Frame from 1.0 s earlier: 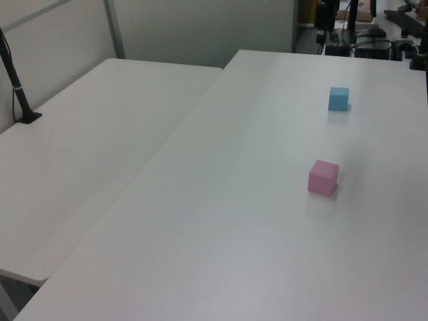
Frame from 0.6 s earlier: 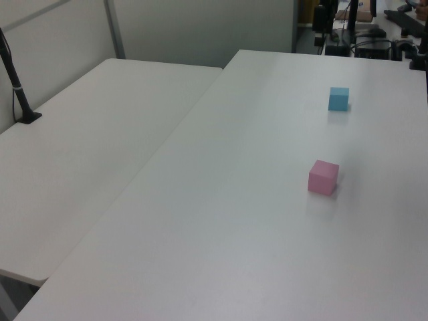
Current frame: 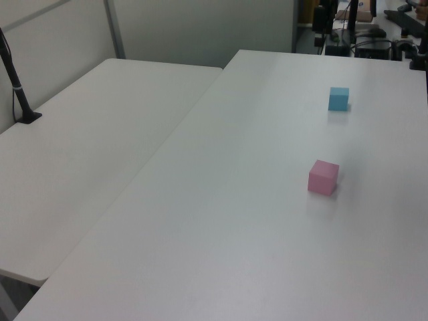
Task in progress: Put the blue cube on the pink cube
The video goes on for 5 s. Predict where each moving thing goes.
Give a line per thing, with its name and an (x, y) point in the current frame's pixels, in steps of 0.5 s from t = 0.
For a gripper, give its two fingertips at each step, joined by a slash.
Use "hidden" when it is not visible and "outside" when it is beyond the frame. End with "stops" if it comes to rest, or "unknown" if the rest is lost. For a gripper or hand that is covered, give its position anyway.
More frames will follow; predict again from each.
blue cube: (338, 99) (338, 99) (338, 99) (338, 99) (338, 99) (338, 99) (338, 99) (338, 100) (344, 86) (348, 81) (341, 109)
gripper: (327, 35)/(318, 47) (326, 35)/(318, 48) (329, 32)/(321, 45) (347, 20)/(346, 32) (344, 53)/(340, 64) (339, 77)/(337, 89) (339, 88)/(337, 101) (339, 94)/(338, 103) (346, 75)/(346, 82) (349, 70)/(351, 76) (341, 98)/(341, 107)

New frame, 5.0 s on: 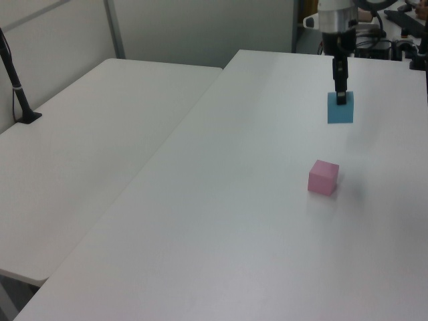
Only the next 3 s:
blue cube: (340, 108) (335, 134) (323, 151) (324, 158) stops
gripper: (341, 97)/(341, 105) (336, 122)/(333, 131) (327, 139)/(322, 149) (327, 145)/(322, 156) (328, 140)/(320, 156) (339, 71)/(326, 83) (348, 32)/(337, 44)

